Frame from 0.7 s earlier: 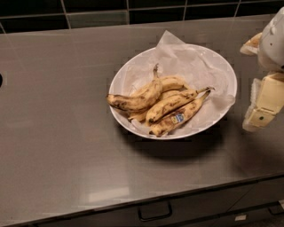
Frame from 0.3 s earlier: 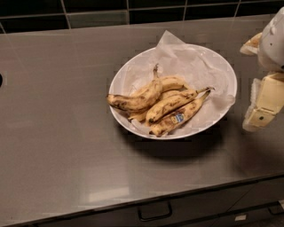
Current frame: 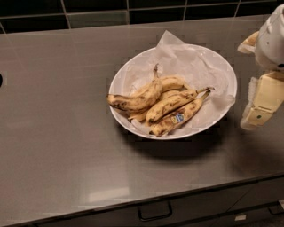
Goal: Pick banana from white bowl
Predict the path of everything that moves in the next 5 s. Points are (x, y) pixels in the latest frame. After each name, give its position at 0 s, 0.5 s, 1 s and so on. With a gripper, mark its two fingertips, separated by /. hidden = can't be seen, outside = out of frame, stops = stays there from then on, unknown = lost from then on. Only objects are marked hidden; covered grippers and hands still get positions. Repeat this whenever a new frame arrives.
robot gripper: (240, 50)/(246, 127) (201, 58)/(215, 120) (182, 69)/(195, 112) (174, 75)/(185, 105) (175, 77)/(185, 105) (174, 82)/(184, 109) (173, 88)/(182, 113) (171, 89)/(181, 115) (169, 91)/(180, 115) (168, 94)/(179, 116) (168, 97)/(178, 115)

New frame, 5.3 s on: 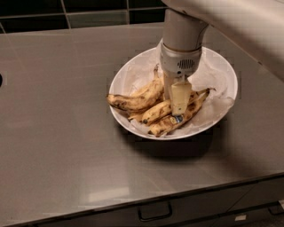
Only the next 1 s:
robot gripper: (169, 101)/(177, 115) (169, 98)/(175, 110) (171, 96)/(178, 108)

